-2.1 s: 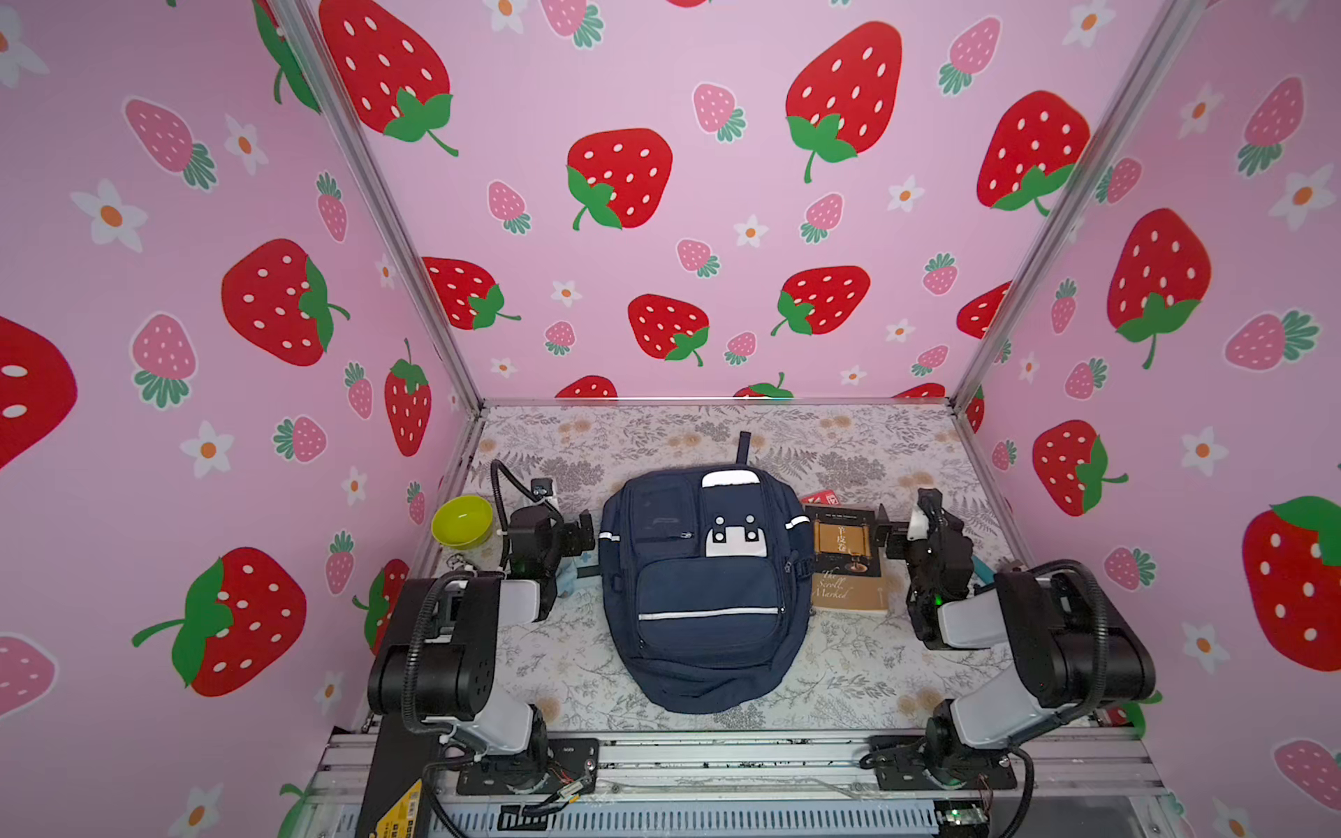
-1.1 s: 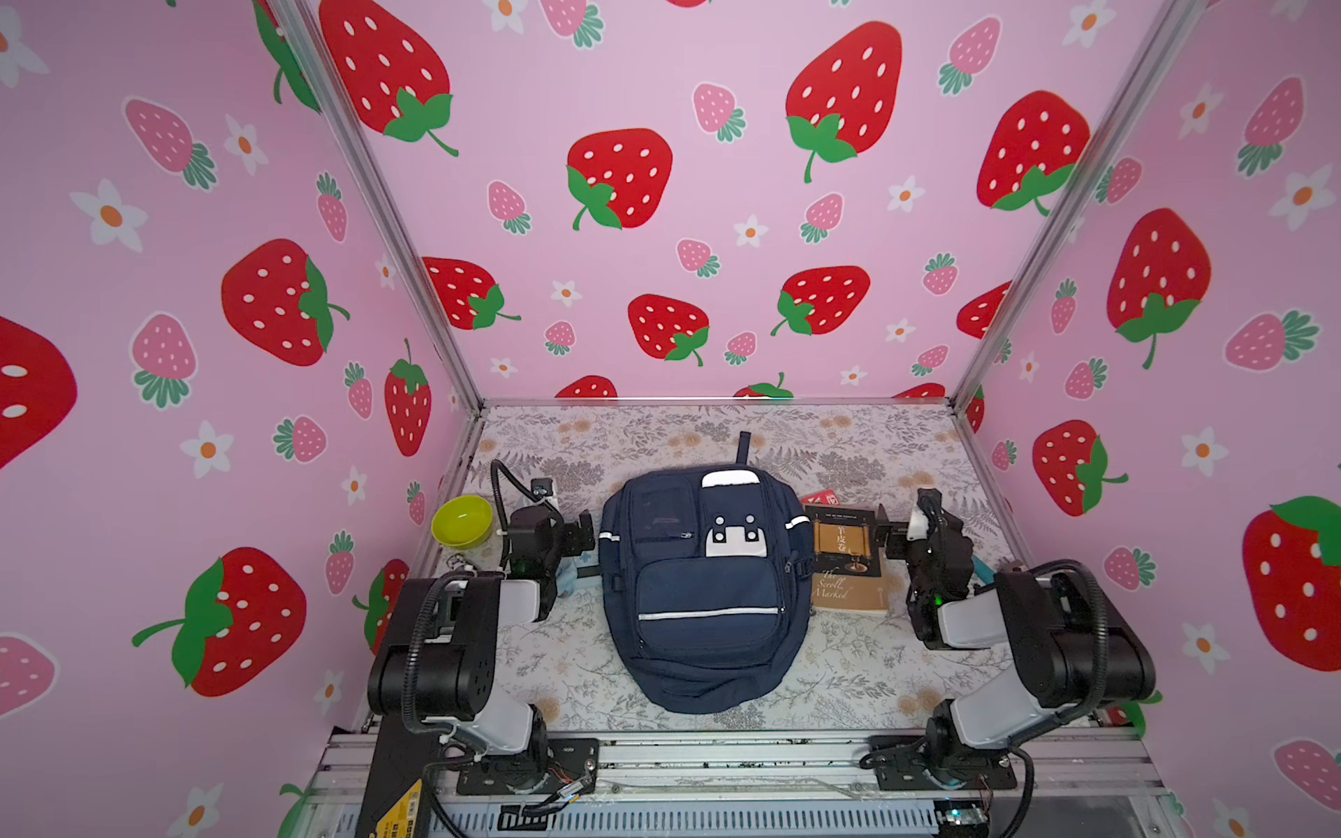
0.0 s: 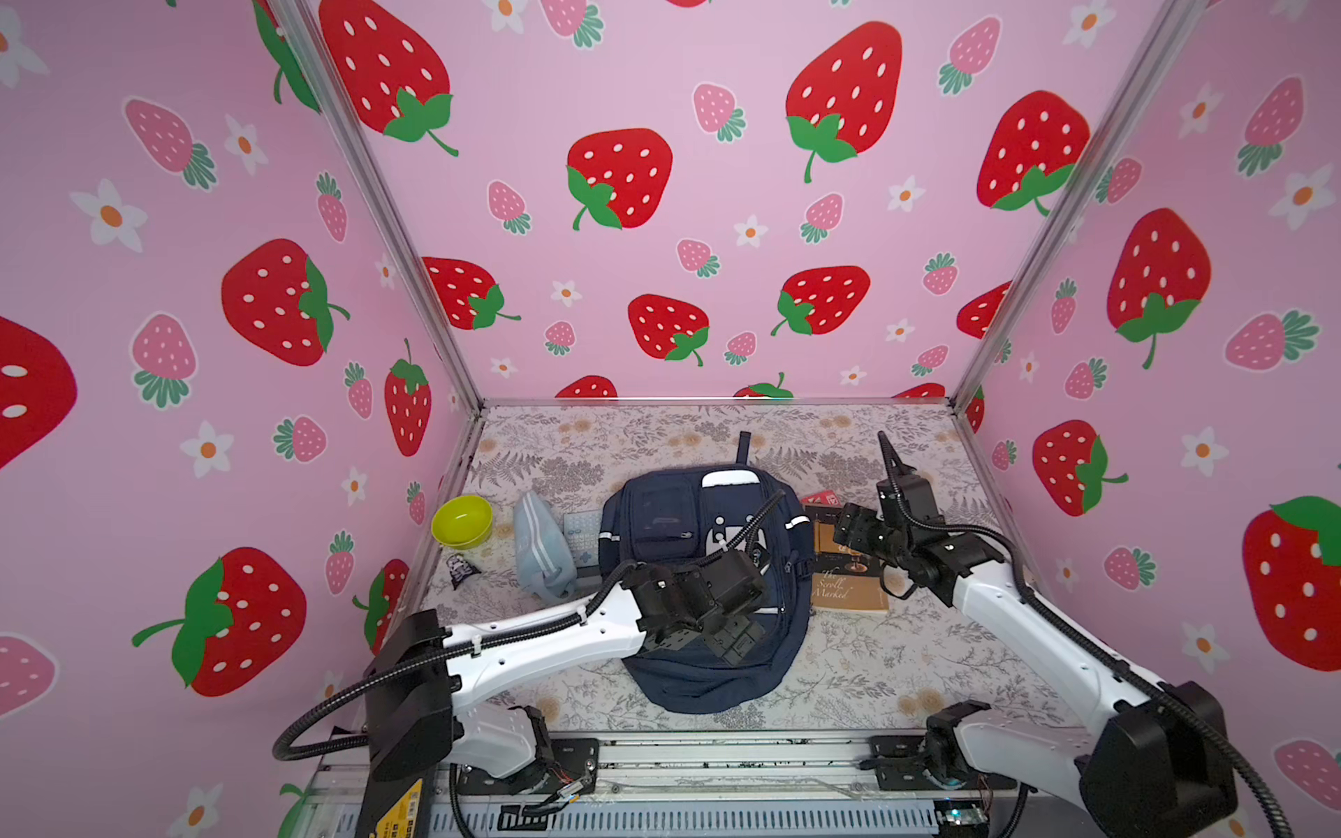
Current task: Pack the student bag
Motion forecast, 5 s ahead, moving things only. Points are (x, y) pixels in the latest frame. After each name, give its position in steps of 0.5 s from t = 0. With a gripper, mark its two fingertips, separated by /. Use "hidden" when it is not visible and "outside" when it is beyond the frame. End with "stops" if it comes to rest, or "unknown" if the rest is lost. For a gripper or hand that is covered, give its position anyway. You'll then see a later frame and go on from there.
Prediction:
navy backpack: (706, 582) (706, 582) (706, 582) (706, 569) (700, 564) (700, 561) stops
robot's left gripper: (709, 588)/(751, 631) (711, 601)/(744, 643) (724, 622)/(740, 645) (735, 599)/(736, 600) (715, 566)/(716, 567) (698, 548)/(699, 548) (697, 539)/(698, 539) stops
robot's right gripper: (837, 517)/(877, 535) (821, 551)/(858, 567) (815, 554)/(850, 570) (813, 555)/(845, 571) (815, 535)/(842, 541) (793, 545)/(807, 545) (790, 548)/(798, 547) (790, 554)/(793, 553) (789, 557)/(789, 557) (795, 557)/(796, 557) (799, 556)/(803, 556)

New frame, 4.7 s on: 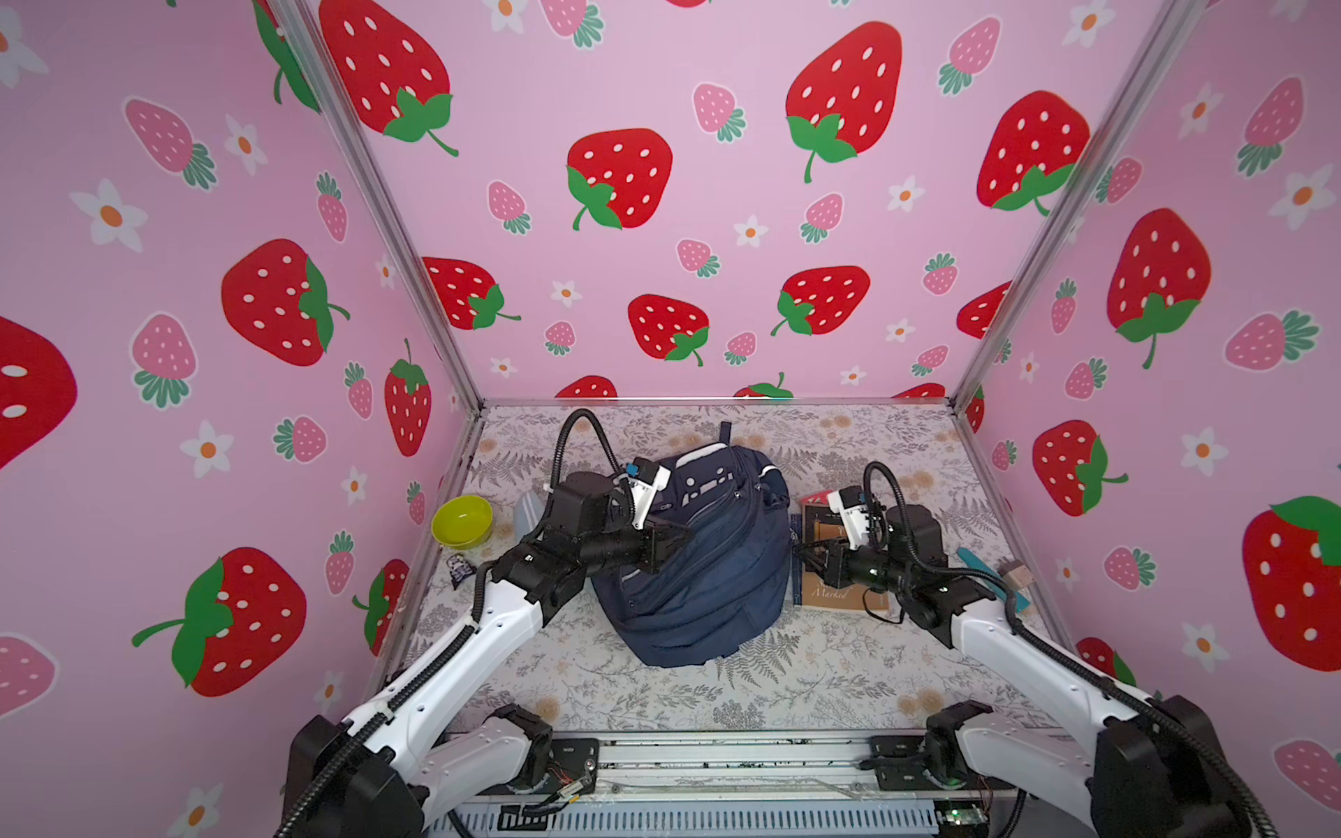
navy backpack: (694, 555) (698, 553) (696, 543) (696, 537) (696, 538) (696, 538) (696, 538) (698, 537) (711, 530) (725, 522) (725, 526)
robot's left gripper: (689, 531)/(690, 531) (701, 531)/(702, 531) (714, 524)/(715, 524) (682, 533)/(712, 541) (664, 573)/(704, 597) (665, 560)/(704, 582) (666, 559)/(704, 579) (667, 572)/(702, 592) (701, 548)/(703, 549) (730, 522)/(732, 522) (721, 530)/(722, 530)
robot's right gripper: (794, 550)/(797, 550) (802, 566)/(806, 565) (748, 612)/(752, 609) (754, 594)/(754, 594) (730, 622)/(746, 617) (713, 626)/(728, 622) (725, 625)/(726, 625) (731, 621)/(732, 621) (729, 618)/(731, 618) (680, 606)/(681, 605) (678, 613)/(707, 599)

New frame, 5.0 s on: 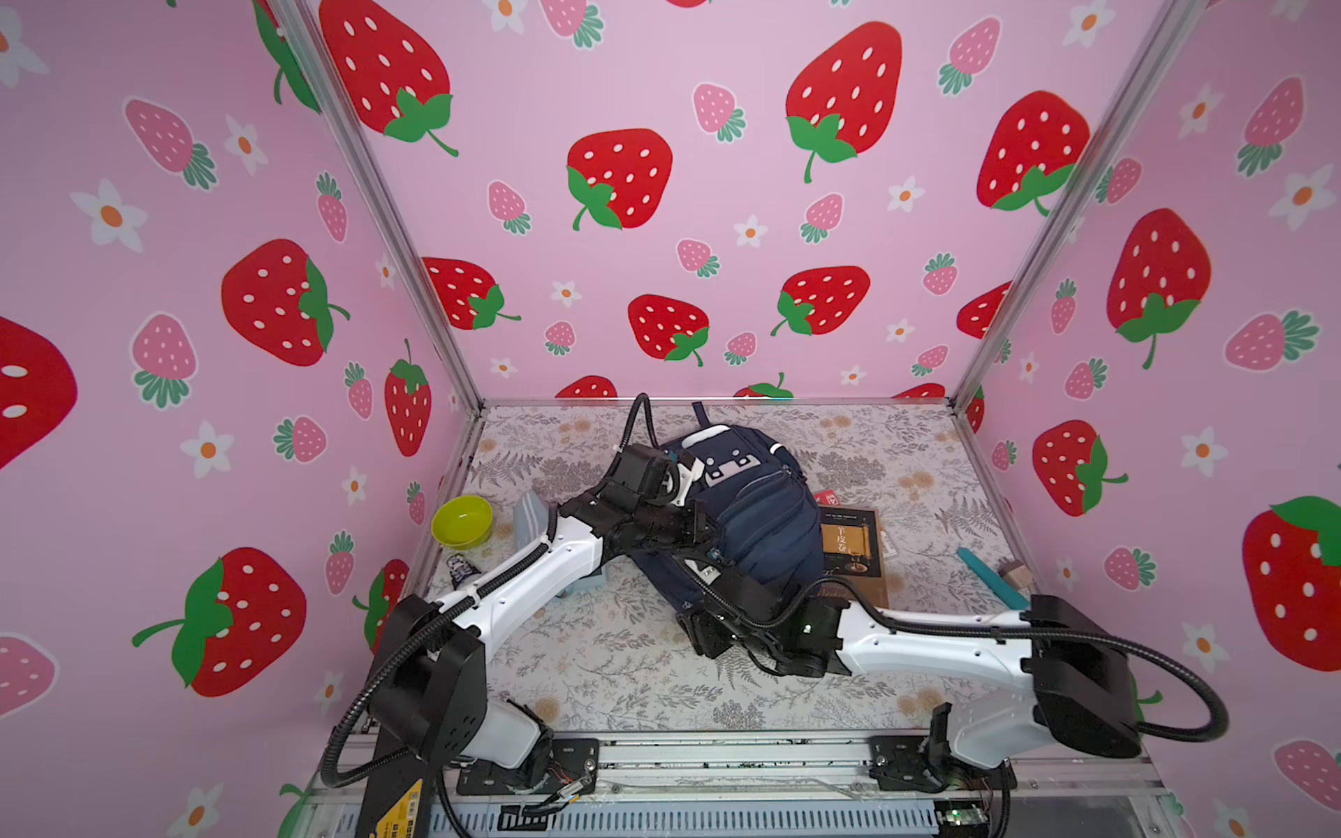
navy backpack: (725, 526) (710, 538) stops
brown and black book: (844, 557) (844, 557) (844, 557) (840, 556) (853, 543) (827, 511) (775, 488) (769, 484) (769, 506) stops
robot's left gripper: (721, 530)/(722, 530) (709, 548)/(710, 548) (706, 564)/(714, 566) (739, 542)/(752, 546) (746, 559)/(762, 561) (745, 529)/(769, 523) (745, 498)/(757, 490) (748, 488)/(750, 487) (750, 515)/(751, 515) stops
robot's right gripper: (678, 613)/(707, 599) (785, 543)/(818, 550) (867, 574)/(896, 596) (859, 572)/(872, 585) (872, 566)/(875, 569) (866, 513)/(868, 515) (813, 506)/(814, 506) (806, 500)/(807, 501) (799, 508)/(799, 505) (790, 536)/(787, 529) (794, 531)/(792, 527)

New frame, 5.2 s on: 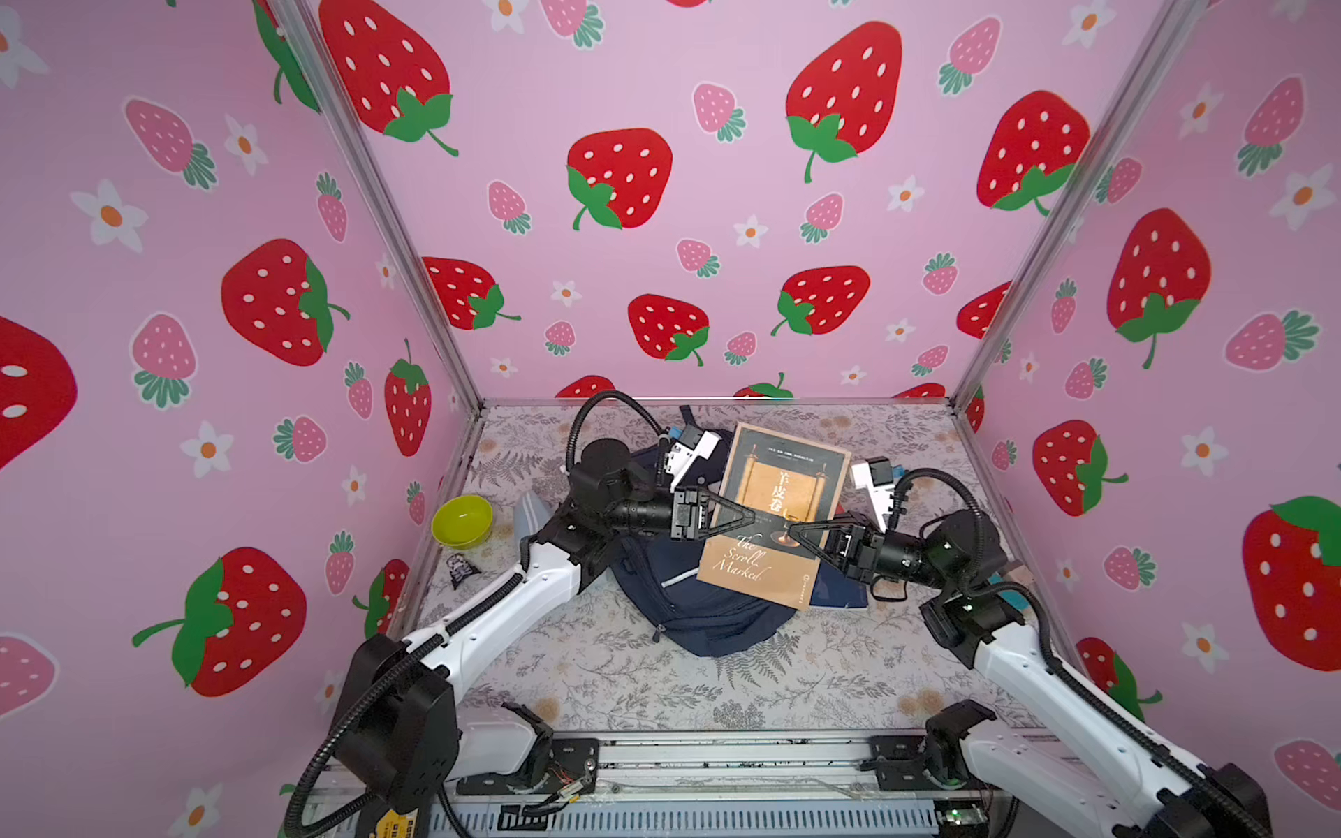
navy backpack: (702, 541) (702, 541) (702, 541) (712, 528) (710, 515) (721, 522) (714, 523) (711, 529) stops
brown and black book: (775, 515) (817, 513) (846, 530) (851, 543) (799, 566) (767, 570) hidden hidden hidden hidden hidden
robot's left gripper: (751, 517)/(752, 518) (722, 534)/(746, 542) (722, 573)/(734, 584) (730, 516)/(732, 517) (734, 496)/(735, 496) (751, 484)/(752, 484) (741, 489)/(742, 489) (727, 506)/(728, 506) (722, 518)/(723, 518) (718, 526)/(719, 526) (710, 532)/(711, 532)
robot's right gripper: (792, 528)/(792, 526) (824, 520)/(827, 523) (852, 534)/(855, 536) (860, 548)/(863, 550) (802, 568)/(804, 570) (753, 522)/(759, 531) (785, 527)/(804, 546) (855, 547)/(885, 568) (851, 565)/(870, 577) (857, 564)/(857, 564) (848, 532)/(865, 541)

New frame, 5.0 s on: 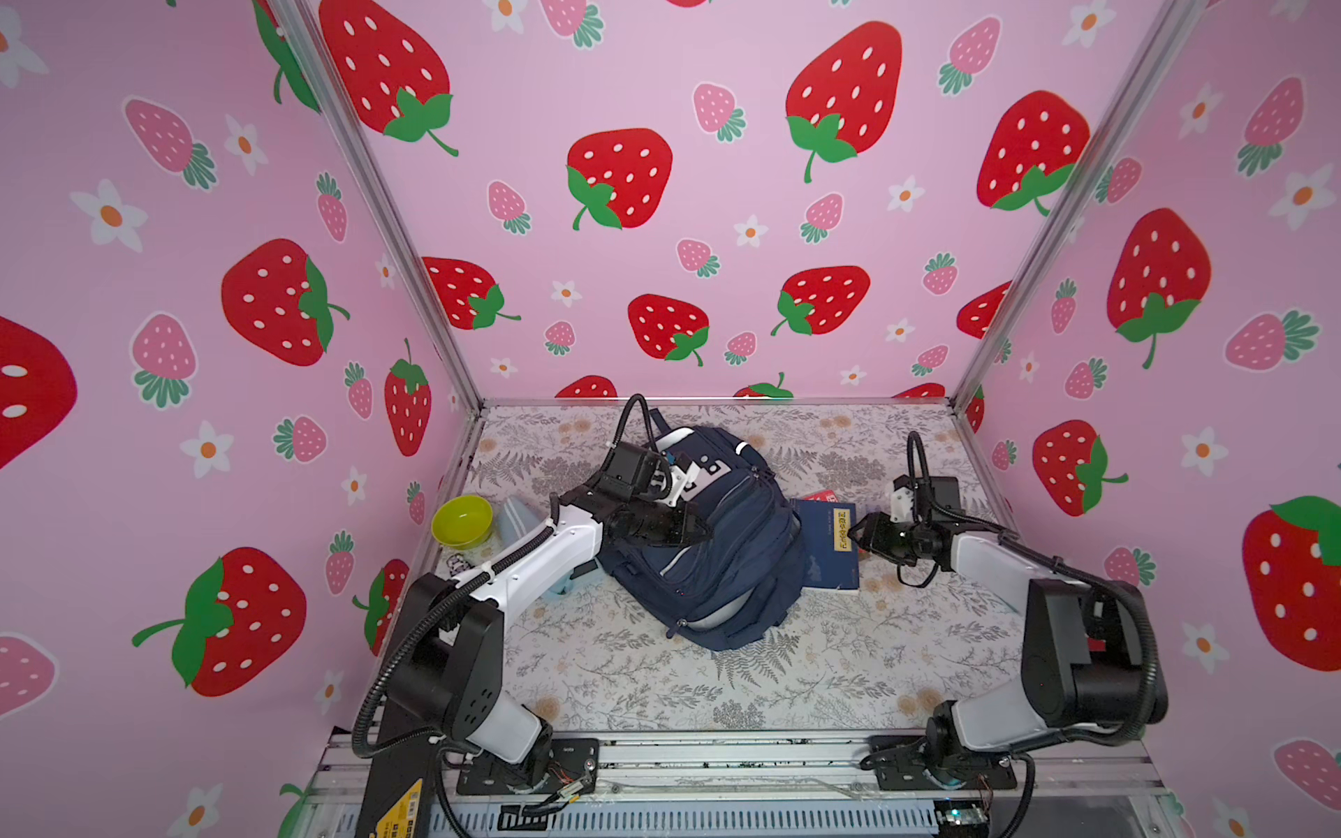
blue book with yellow label: (824, 543) (819, 542) (818, 539) (824, 534) (844, 520) (847, 509) (841, 510) (827, 517) (823, 528) (834, 542) (832, 550)
robot's left gripper: (710, 532)/(711, 532) (708, 535)/(709, 534) (709, 536)/(710, 535) (707, 535)/(711, 535) (698, 496)/(723, 490) (765, 500)/(783, 487) (793, 505)/(811, 487) (802, 507)/(816, 489) (799, 510)/(810, 496) (800, 513)/(809, 501) (795, 522)/(815, 510)
robot's right gripper: (849, 532)/(866, 542) (840, 533)/(851, 539) (826, 527)/(832, 532) (831, 534)/(831, 534) (850, 511)/(850, 511) (855, 492)/(855, 492) (848, 495)/(849, 496) (835, 499)/(835, 500) (824, 519)/(826, 521) (831, 535)/(854, 551) (846, 560)/(874, 579)

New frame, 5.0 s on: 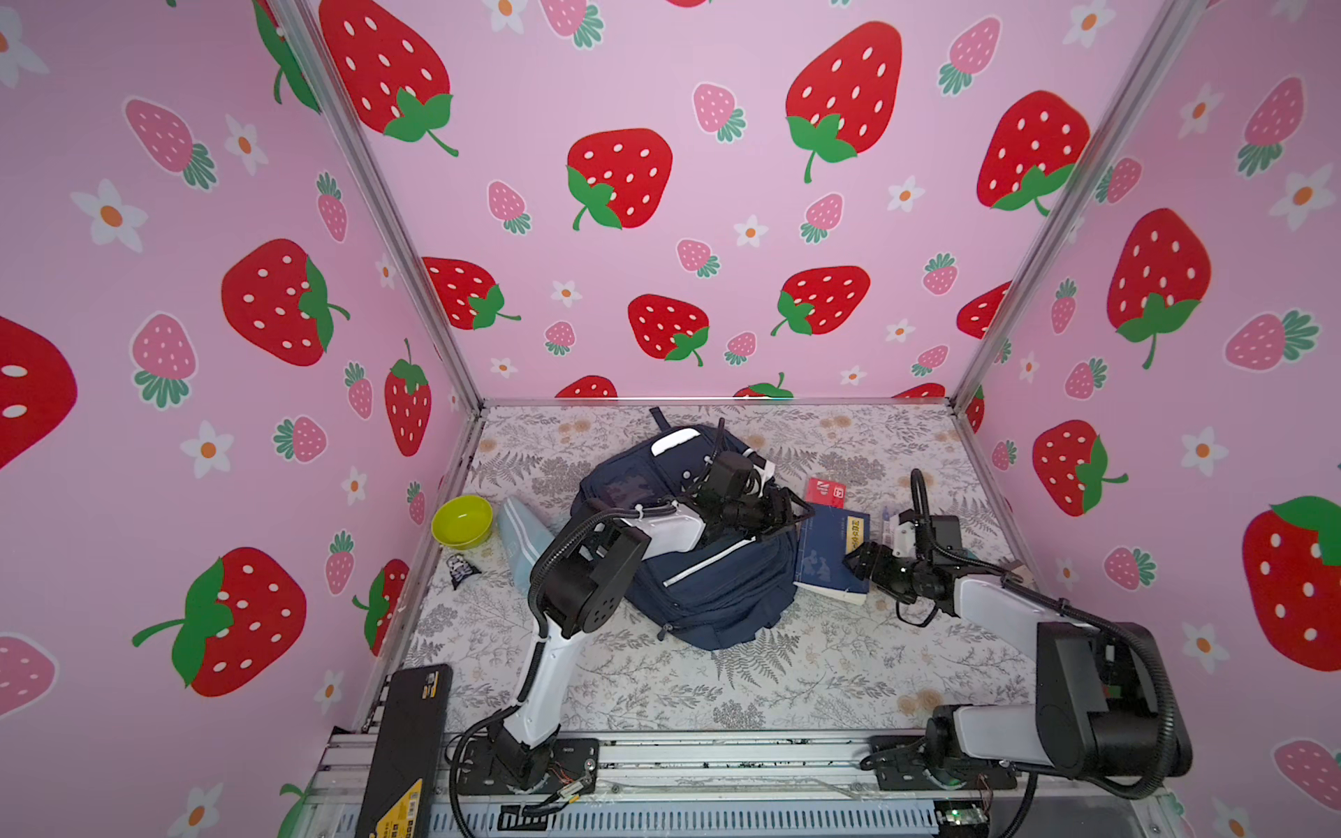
blue book with yellow label: (832, 551) (819, 547) (815, 549) (815, 551) (812, 546) (811, 543) (814, 534) (808, 520) (785, 502) (806, 512) (834, 505)
robot's left gripper: (793, 524)/(814, 512) (789, 529)/(815, 521) (786, 530)/(811, 521) (787, 514)/(816, 508) (779, 503)/(813, 505) (792, 511)/(816, 511) (811, 512)/(815, 511) (807, 493)/(810, 492) (762, 486)/(764, 484) (795, 494)/(796, 492) (819, 484)/(820, 483)
robot's right gripper: (845, 559)/(872, 578) (839, 558)/(847, 563) (841, 559)/(844, 562) (839, 567)/(844, 570) (840, 561)/(842, 562) (839, 558)/(840, 559) (839, 557)/(841, 558) (853, 519)/(880, 537) (846, 501)/(863, 512) (840, 532)/(853, 543) (855, 534)/(862, 551)

